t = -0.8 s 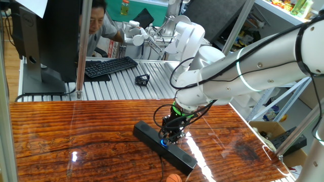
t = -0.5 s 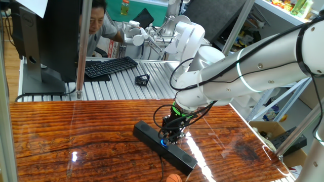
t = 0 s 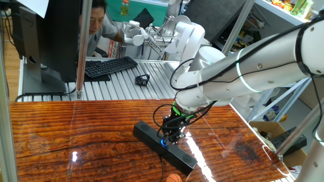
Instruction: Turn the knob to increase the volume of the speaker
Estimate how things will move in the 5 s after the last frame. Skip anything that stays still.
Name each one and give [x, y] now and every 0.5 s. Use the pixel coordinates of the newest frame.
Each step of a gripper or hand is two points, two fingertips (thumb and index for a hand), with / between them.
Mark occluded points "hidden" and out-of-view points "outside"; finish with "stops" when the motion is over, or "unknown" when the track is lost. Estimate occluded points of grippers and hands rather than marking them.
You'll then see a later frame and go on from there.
human hand on the right: [127, 35]/[130, 39] [127, 35]/[130, 39] [127, 36]/[130, 39] [127, 36]/[130, 39] [127, 36]/[130, 39] [126, 35]/[130, 38] [126, 33]/[130, 36] [126, 31]/[131, 33] [127, 29]/[131, 30] [128, 27]/[132, 27] [128, 25]/[133, 24]
gripper: [164, 140]/[166, 144] [164, 140]/[166, 144] [164, 140]/[166, 144] [163, 140]/[167, 145] [162, 137]/[169, 147] [160, 133]/[173, 149] [160, 130]/[174, 146] [160, 127]/[177, 141] [161, 127]/[179, 137] [161, 127]/[180, 134] [161, 127]/[180, 134]

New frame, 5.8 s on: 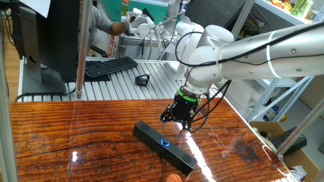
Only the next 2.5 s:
gripper: [161, 128]/[180, 134] [166, 128]/[183, 133] [174, 133]/[185, 133] [182, 135]/[182, 135] stops

